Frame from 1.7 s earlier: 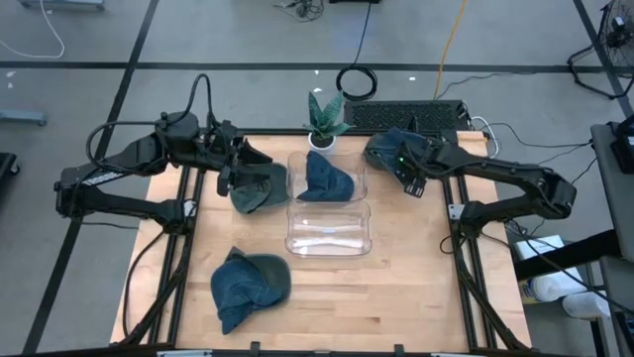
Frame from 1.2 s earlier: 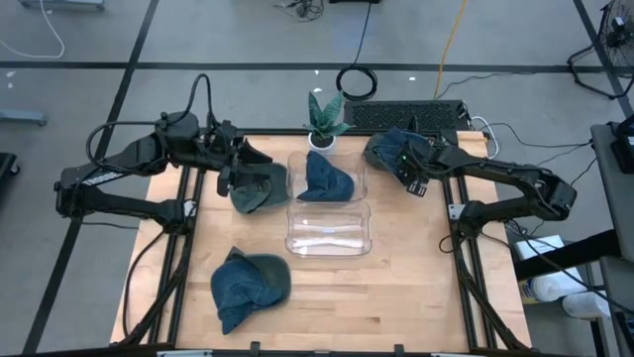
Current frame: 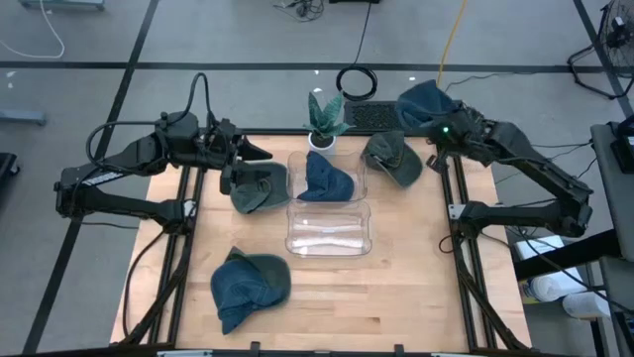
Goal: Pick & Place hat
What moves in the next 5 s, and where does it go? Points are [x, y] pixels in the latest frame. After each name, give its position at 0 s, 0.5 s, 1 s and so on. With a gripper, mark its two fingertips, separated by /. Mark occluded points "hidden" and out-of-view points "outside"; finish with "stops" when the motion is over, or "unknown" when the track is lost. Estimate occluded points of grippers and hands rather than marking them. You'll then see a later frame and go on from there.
blue baseball cap: [427, 107] [398, 120] [368, 133] [348, 165] [331, 198] [318, 222] [324, 231] [327, 225] [328, 217] [329, 210] [328, 210]
robot's left gripper: [273, 156]/[271, 172] [273, 151]/[271, 168] [273, 146]/[271, 163] [273, 145]/[270, 163] [274, 153]/[269, 173] [280, 158]/[273, 181] [295, 166]/[288, 191] [299, 175]/[292, 201] [301, 173]/[297, 199] [308, 183]/[303, 209] [307, 188]/[303, 208]
robot's right gripper: [443, 136]/[443, 136] [411, 136]/[411, 136] [386, 152]/[386, 152] [372, 178]/[372, 178] [358, 218]/[358, 218] [351, 231]/[351, 231] [360, 236]/[360, 236] [367, 225]/[367, 225] [369, 213]/[369, 213] [362, 214]/[362, 213] [362, 214]/[362, 214]

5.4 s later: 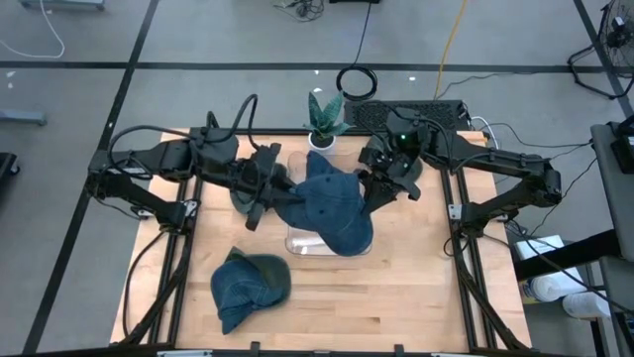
blue baseball cap: [327, 210] [325, 209] [323, 207] [317, 196] [298, 173] [292, 156] [286, 139] [284, 125] [300, 127] [312, 135] [319, 151]
robot's left gripper: [306, 194]/[305, 200] [303, 197]/[303, 199] [303, 194]/[302, 196] [301, 183]/[300, 184] [281, 150]/[280, 152] [261, 114]/[261, 116] [255, 106]/[255, 107] [277, 97]/[278, 98] [298, 107]/[299, 109] [309, 119]/[309, 120] [314, 138]/[314, 138]
robot's right gripper: [362, 214]/[362, 214] [361, 213]/[361, 213] [356, 210]/[355, 209] [356, 198]/[354, 196] [359, 154]/[357, 151] [361, 133]/[360, 129] [362, 129]/[362, 124] [373, 127]/[372, 122] [387, 124]/[386, 119] stops

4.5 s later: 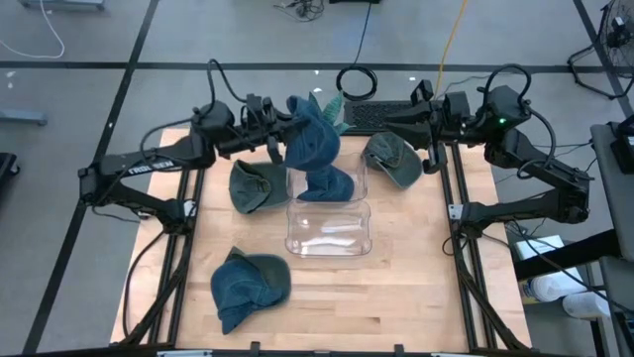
blue baseball cap: [312, 135] [319, 151] [324, 165] [327, 168] [330, 172] stops
robot's left gripper: [309, 119]/[309, 120] [314, 138]/[314, 138] [326, 147]/[326, 148] [329, 156]/[329, 157] [337, 164]/[337, 165] [329, 176]/[329, 176] [329, 175]/[333, 178] [315, 168]/[325, 175] [298, 163]/[306, 170] [309, 164]/[313, 168] [314, 152]/[316, 153]
robot's right gripper: [388, 125]/[387, 120] [388, 125]/[387, 120] [387, 126]/[386, 120] [386, 127]/[385, 122] [382, 133]/[381, 128] [376, 137]/[376, 133] stops

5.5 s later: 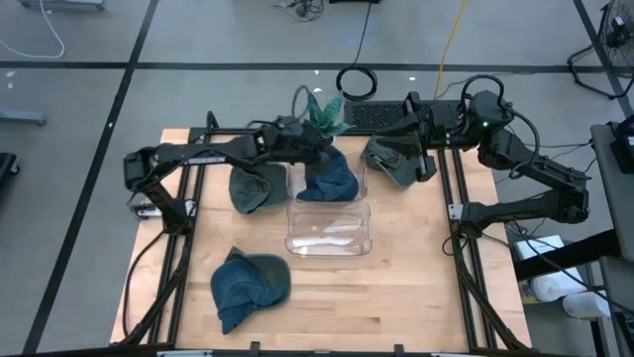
robot's left gripper: [339, 155]/[339, 155] [329, 177]/[329, 177] [315, 181]/[315, 181] [312, 184]/[312, 184] [313, 171]/[317, 176] [303, 153]/[312, 167] [275, 167]/[281, 184] [242, 187]/[249, 199] [212, 199]/[221, 213] [209, 217]/[219, 231] [210, 237]/[220, 251]

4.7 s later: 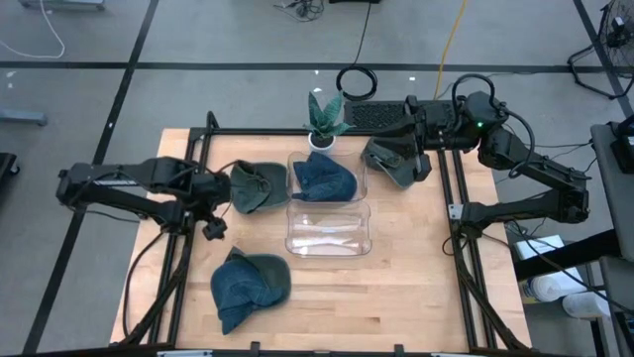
blue baseball cap: [242, 293] [242, 293] [242, 293] [243, 295] [245, 301] [248, 305] [257, 306] [277, 288] [298, 231] [300, 159] [277, 96]
robot's left gripper: [211, 224]/[221, 239] [213, 244]/[223, 257] [217, 256]/[226, 268] [222, 277]/[228, 286] [222, 284]/[223, 287] [223, 293]/[223, 293] [229, 295]/[229, 295] [245, 282]/[245, 282] [262, 241]/[261, 241] [270, 180]/[269, 181] [254, 133]/[254, 133]
robot's right gripper: [375, 140]/[374, 135] [374, 142]/[373, 137] [374, 142]/[373, 137] [374, 142]/[373, 137] [374, 142]/[373, 137] [374, 142]/[373, 137] [374, 142]/[373, 137] [374, 142]/[373, 138] [378, 150]/[376, 145] [378, 150]/[375, 141] [373, 135]/[372, 123]

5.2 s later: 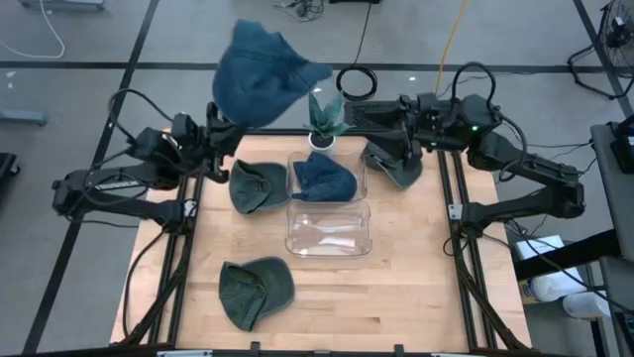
blue baseball cap: [265, 75] [257, 60] [309, 58] [347, 69] [358, 75] [359, 81] [381, 103] [367, 143] [352, 183] [339, 204] [333, 208]
robot's left gripper: [248, 122]/[248, 123] [252, 112]/[252, 113] [291, 110]/[291, 111] [323, 117]/[323, 118] [328, 117]/[328, 118] [334, 126]/[333, 130] [334, 134]/[333, 148] [312, 138]/[309, 154] [308, 151]/[304, 162] [309, 161]/[308, 168] [320, 184]/[319, 190]
robot's right gripper: [366, 134]/[364, 115] [340, 132]/[336, 108] [350, 128]/[341, 102] [360, 138]/[348, 107] [358, 138]/[350, 121] [357, 130]/[357, 130] [387, 141]/[387, 141] [390, 182]/[390, 182] [388, 210]/[388, 210] [371, 220]/[371, 220] [364, 224]/[364, 224]

